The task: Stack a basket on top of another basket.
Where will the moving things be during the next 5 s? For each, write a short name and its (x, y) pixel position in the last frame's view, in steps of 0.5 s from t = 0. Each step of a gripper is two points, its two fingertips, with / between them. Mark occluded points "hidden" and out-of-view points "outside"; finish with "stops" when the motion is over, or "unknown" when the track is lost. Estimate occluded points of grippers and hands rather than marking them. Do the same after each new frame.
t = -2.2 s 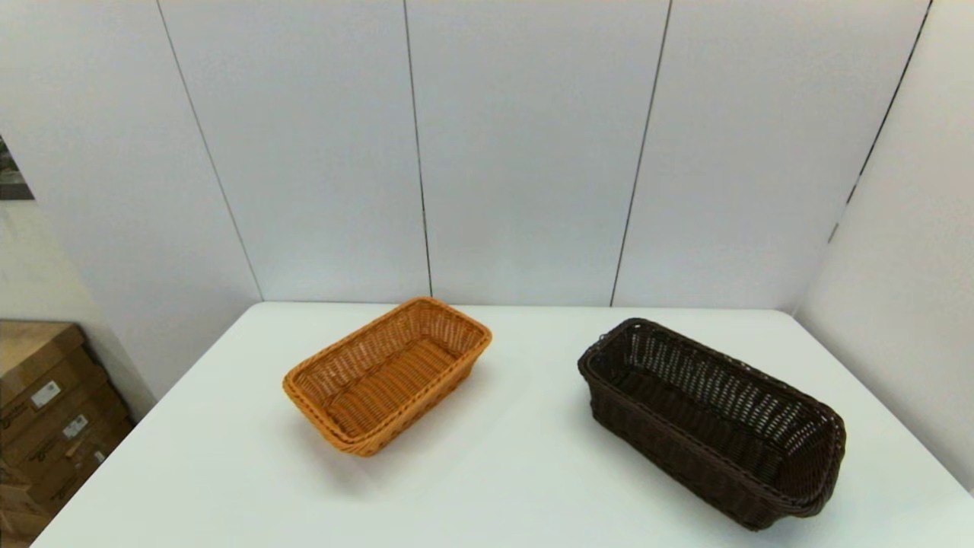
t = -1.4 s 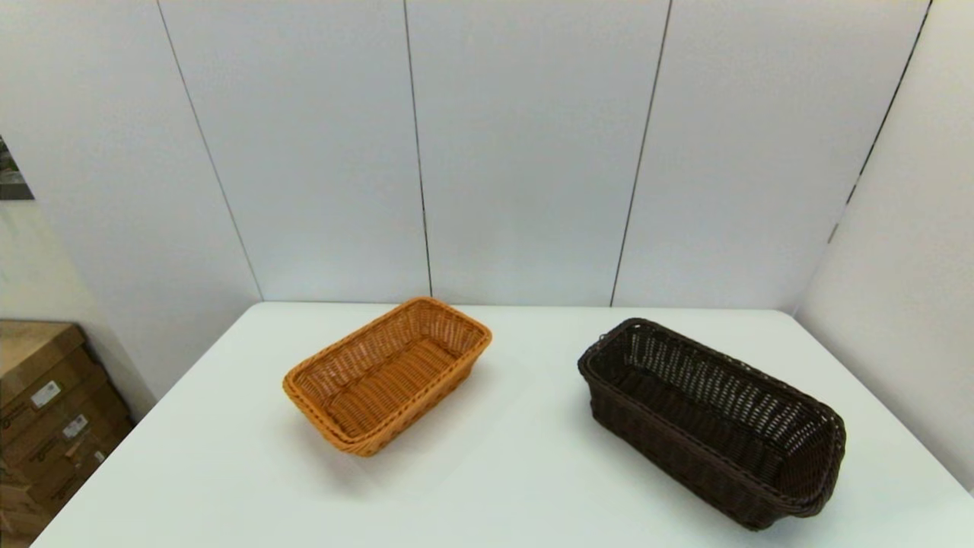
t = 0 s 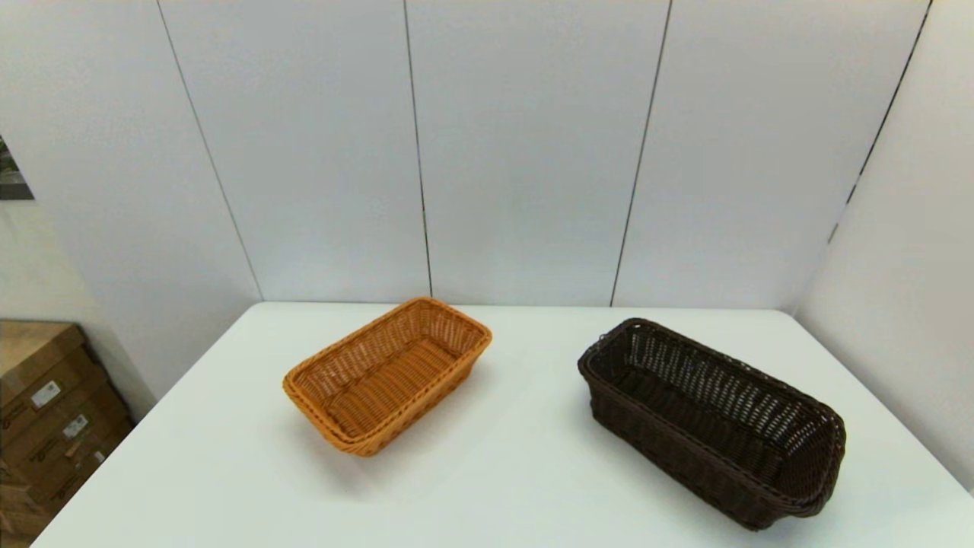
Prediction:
robot's left gripper: outside (64, 496)/(169, 466) (174, 457)/(257, 415) (219, 436)/(291, 393) (253, 429)/(318, 387) (270, 432)/(331, 392) (276, 437)/(335, 394) (270, 450)/(332, 405) (279, 453)/(340, 409) (289, 453)/(334, 420) (309, 441)/(317, 435)

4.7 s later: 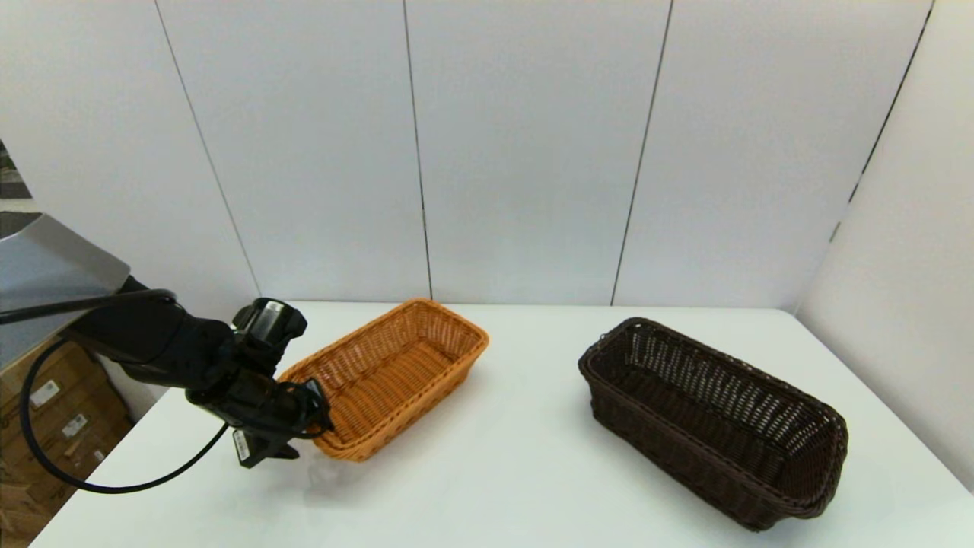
orange wicker basket: (383, 381) (388, 393) (393, 377) (418, 380) (447, 424) (466, 433) (476, 435) (481, 441) (484, 443) stops
robot's left gripper: (297, 447)/(327, 426) (309, 438)/(317, 432) (312, 410)/(320, 404) (328, 410)/(336, 405) (349, 441)/(357, 437) (367, 442)/(375, 439) (380, 443)/(388, 440) (385, 446)/(393, 443) (393, 443)/(401, 441) stops

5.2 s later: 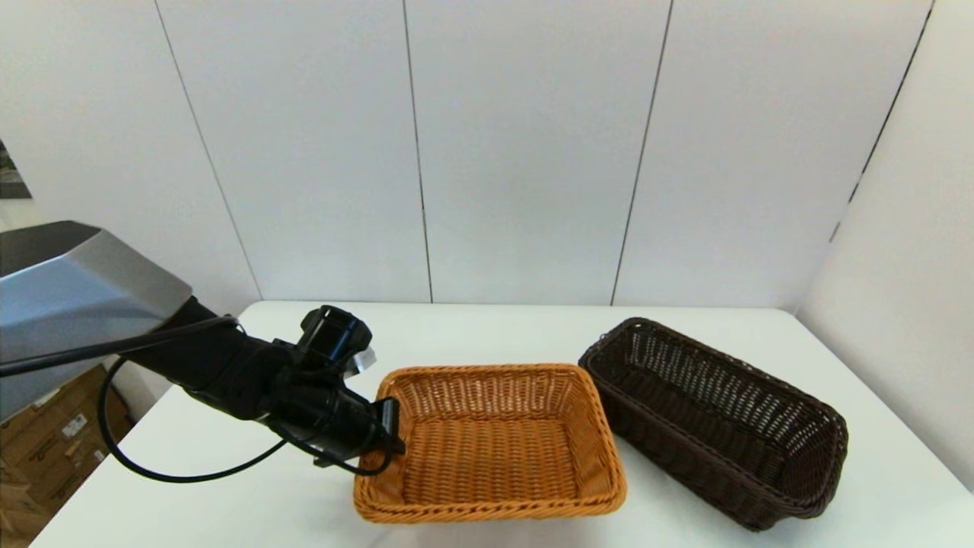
robot's left gripper: (394, 448)/(402, 445) (393, 448)/(401, 446) (378, 450)/(417, 438) (360, 412)/(411, 394) (295, 364)/(359, 349) (203, 435)/(275, 444) (131, 517)/outside outside outside outside outside

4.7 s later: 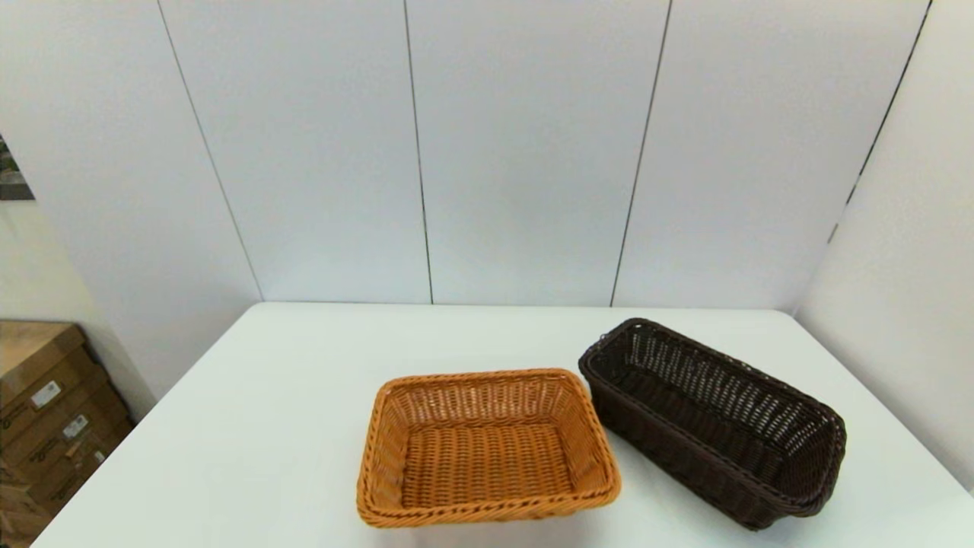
robot's right gripper: outside outside outside outside outside outside outside outside outside (929, 484)/outside (864, 397)/(969, 409)

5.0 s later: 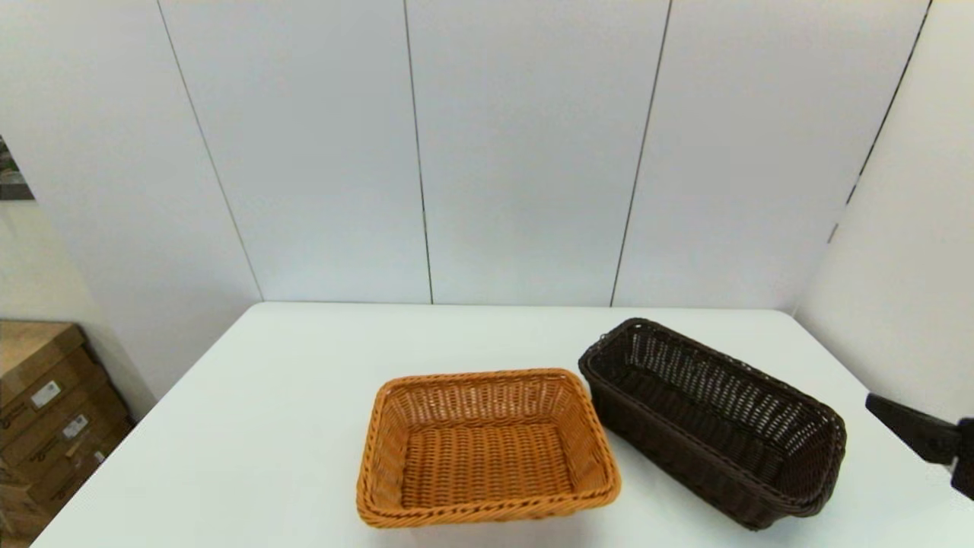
dark brown wicker basket: (712, 423) (712, 423) (712, 423) (712, 423) (712, 423) (712, 423) (721, 408) (735, 385) (747, 329) (683, 321) (575, 356)
robot's right gripper: (864, 397)/(969, 409) (844, 421)/(953, 469) (834, 421)/(940, 489) (781, 424)/(875, 483) (759, 439)/(846, 490) (777, 455)/(839, 493) (802, 469)/(815, 476) (818, 428)/(829, 436) (842, 358)/(852, 368) (789, 342)/(798, 353) (677, 389)/(687, 397)

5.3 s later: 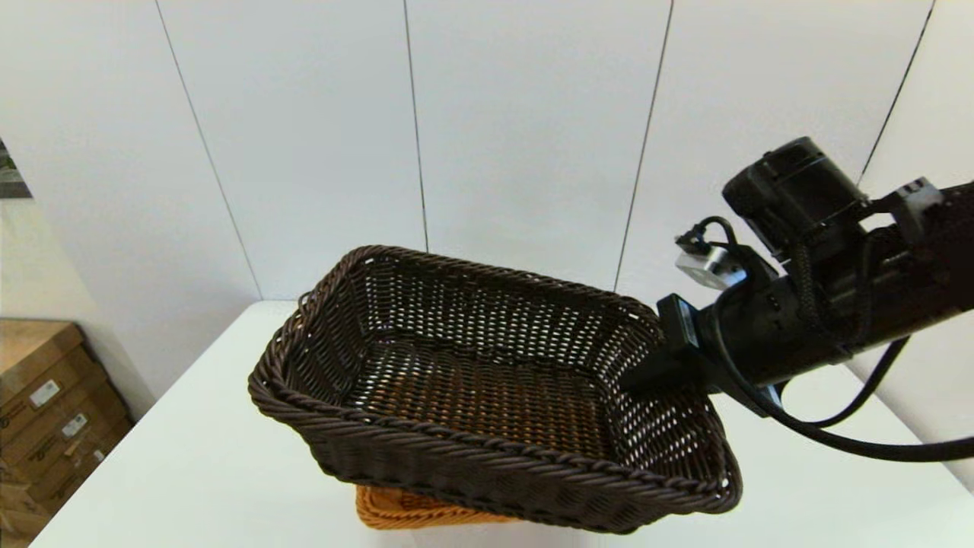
dark brown wicker basket: (492, 391) (474, 391) (461, 395) (458, 403) (464, 405) (478, 401) (479, 404) (479, 413) (479, 423) stops
robot's right gripper: (620, 385)/(630, 391) (583, 365)/(593, 369) (560, 371)/(569, 373) (554, 383)/(563, 385) (559, 382)/(568, 384) (570, 377)/(579, 379) (569, 379)/(578, 381) (568, 381)/(576, 383) (553, 378)/(591, 387) (556, 352)/(609, 367) (604, 296)/(664, 321)

